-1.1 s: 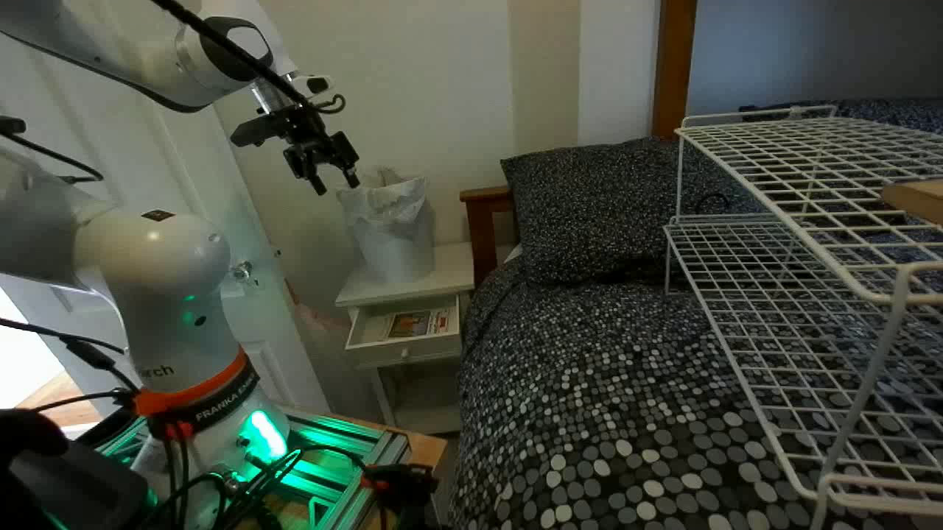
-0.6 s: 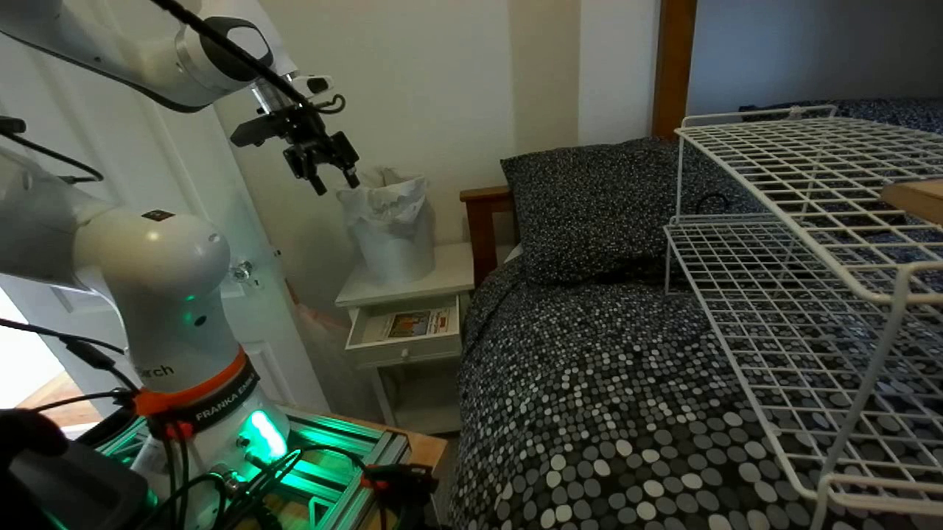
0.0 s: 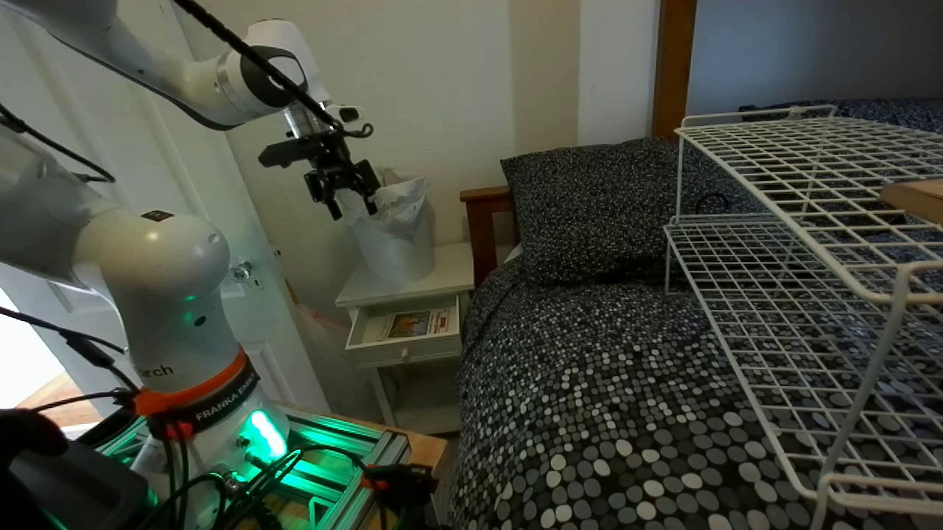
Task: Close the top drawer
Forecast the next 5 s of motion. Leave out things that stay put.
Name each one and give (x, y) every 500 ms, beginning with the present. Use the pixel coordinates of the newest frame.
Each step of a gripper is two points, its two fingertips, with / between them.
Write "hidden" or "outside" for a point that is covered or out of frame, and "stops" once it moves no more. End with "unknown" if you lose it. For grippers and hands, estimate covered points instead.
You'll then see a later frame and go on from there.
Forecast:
gripper: (374, 213)/(341, 218) (401, 258)/(367, 260) (405, 313)/(370, 313) (402, 339)/(367, 339) (403, 338)/(368, 337) (410, 357)/(377, 356) (409, 373)/(374, 374) (415, 365)/(381, 368) (415, 358)/(383, 361) (413, 350)/(381, 353) (416, 337)/(385, 340)

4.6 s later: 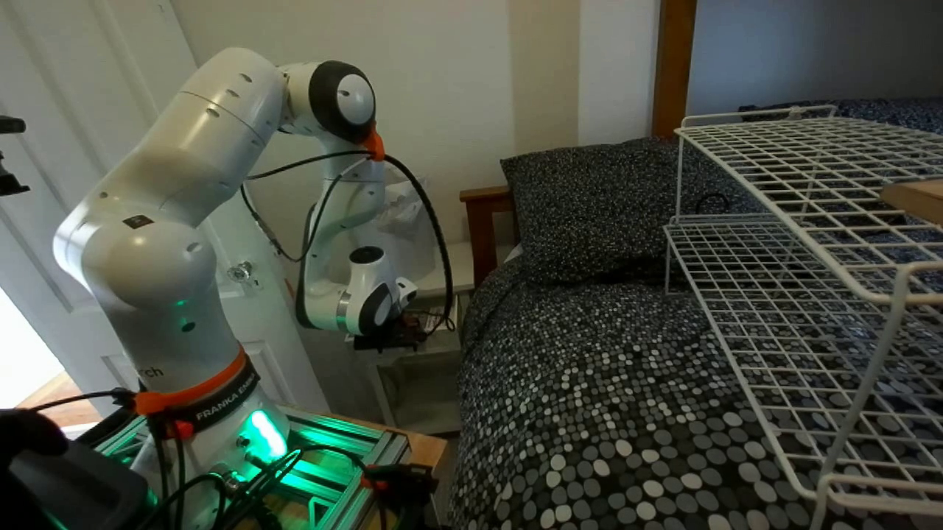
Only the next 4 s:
gripper: (413, 347)/(381, 350) (417, 336)/(386, 339) (417, 330)/(387, 333) (418, 324)/(389, 328) (419, 319)/(390, 324) (433, 331)/(405, 335) (422, 348)/(392, 349) (400, 336)/(370, 335) (391, 291)/(362, 288)

